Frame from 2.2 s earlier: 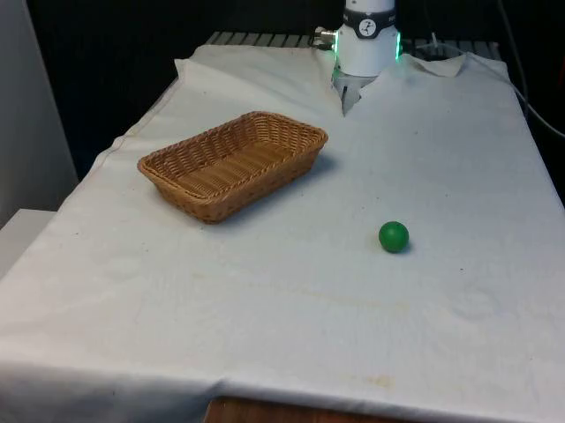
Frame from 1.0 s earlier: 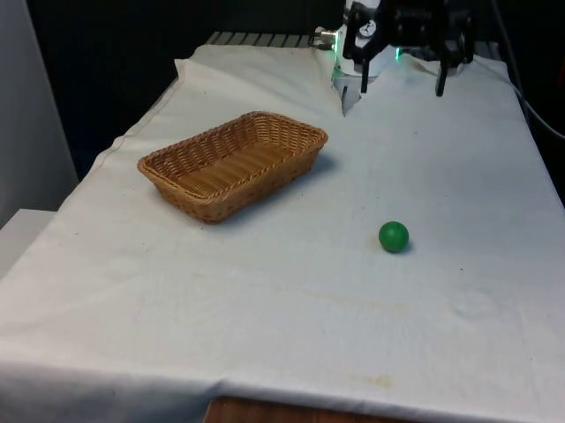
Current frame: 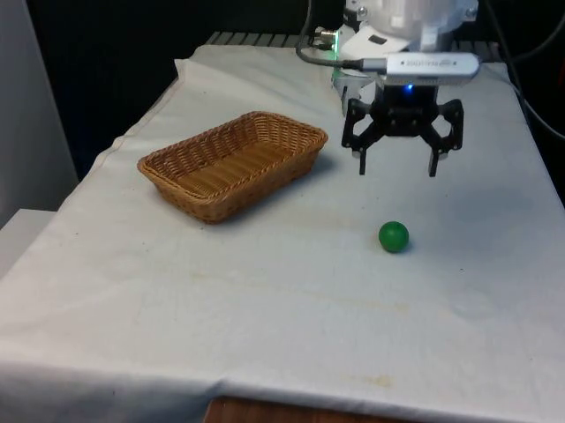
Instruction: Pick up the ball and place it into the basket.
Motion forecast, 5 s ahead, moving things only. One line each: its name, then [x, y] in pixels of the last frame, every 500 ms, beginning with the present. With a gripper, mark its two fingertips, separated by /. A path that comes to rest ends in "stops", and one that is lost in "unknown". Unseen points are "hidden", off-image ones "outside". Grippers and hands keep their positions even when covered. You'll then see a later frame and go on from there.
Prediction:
green ball: [394, 237] [394, 237] [394, 237] [394, 237] [395, 237] [401, 234] [409, 220] [409, 177] [405, 137] [390, 113] [363, 107]
black two-finger gripper: [362, 174]/[432, 175] [361, 202]/[430, 202] [359, 225]/[425, 225] [364, 235]/[427, 236] [374, 239]/[433, 241] [384, 239]/[431, 240] [392, 229]/[427, 230] [392, 187]/[427, 187] [387, 147]/[423, 146] [373, 123]/[408, 122] [346, 117]/[381, 116]

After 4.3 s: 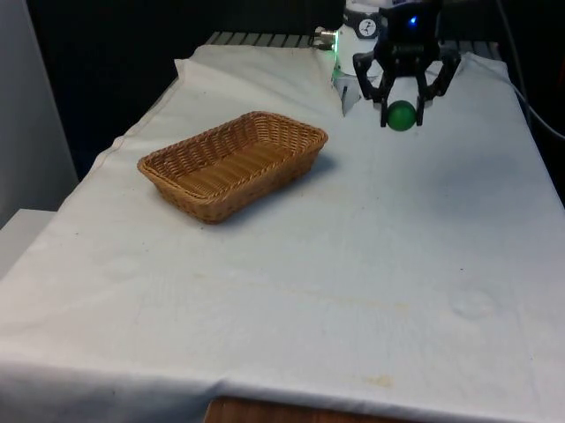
green ball: [401, 115] [374, 109] [347, 103] [314, 114] [280, 125] [254, 135] [237, 144] [226, 150] [225, 152] stops
black two-finger gripper: [383, 126]/[419, 124] [357, 119]/[392, 118] [330, 113]/[365, 112] [298, 123]/[331, 122] [265, 133]/[297, 132] [239, 143]/[269, 142] [222, 152]/[252, 152] [211, 158]/[241, 158] [210, 159]/[239, 159] stops

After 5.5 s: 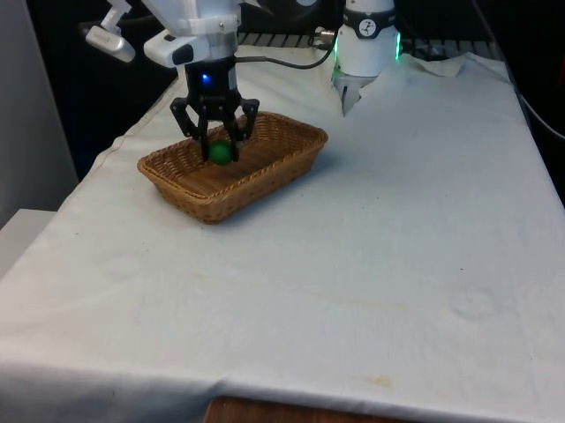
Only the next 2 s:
green ball: [221, 152] [205, 166] [189, 179] [185, 186] [186, 186]
black two-finger gripper: [206, 160]/[236, 160] [202, 146]/[243, 148] [198, 133]/[251, 135] [203, 117]/[261, 119] [218, 103]/[280, 106]

